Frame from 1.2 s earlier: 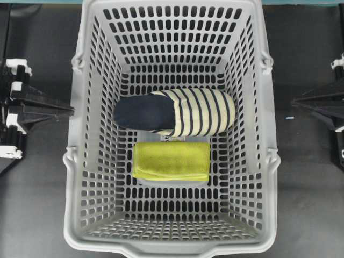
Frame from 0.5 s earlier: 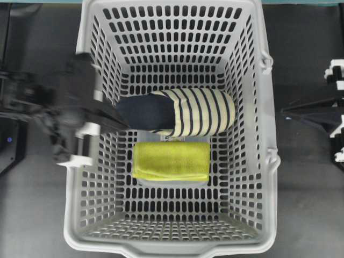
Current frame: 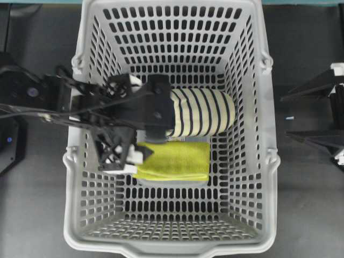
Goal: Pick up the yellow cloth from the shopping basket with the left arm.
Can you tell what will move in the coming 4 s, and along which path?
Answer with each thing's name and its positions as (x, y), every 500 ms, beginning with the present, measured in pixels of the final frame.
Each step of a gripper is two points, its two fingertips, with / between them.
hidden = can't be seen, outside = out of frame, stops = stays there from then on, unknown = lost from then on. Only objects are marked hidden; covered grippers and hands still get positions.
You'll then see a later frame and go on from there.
yellow cloth: (171, 161) (171, 161) (170, 162) (173, 158) (177, 151) (175, 149) stops
robot's left gripper: (165, 120)/(162, 156) (185, 143)/(181, 181) (174, 150)/(172, 177) (179, 155)/(179, 164) (190, 140)/(189, 151) (188, 140)/(187, 151) stops
robot's right gripper: (292, 151)/(288, 107) (293, 151)/(288, 108) (293, 152)/(288, 109) (293, 150)/(289, 108) (296, 149)/(292, 106) (296, 149)/(292, 106) (296, 149)/(292, 106) (297, 149)/(292, 106) (302, 152)/(295, 109)

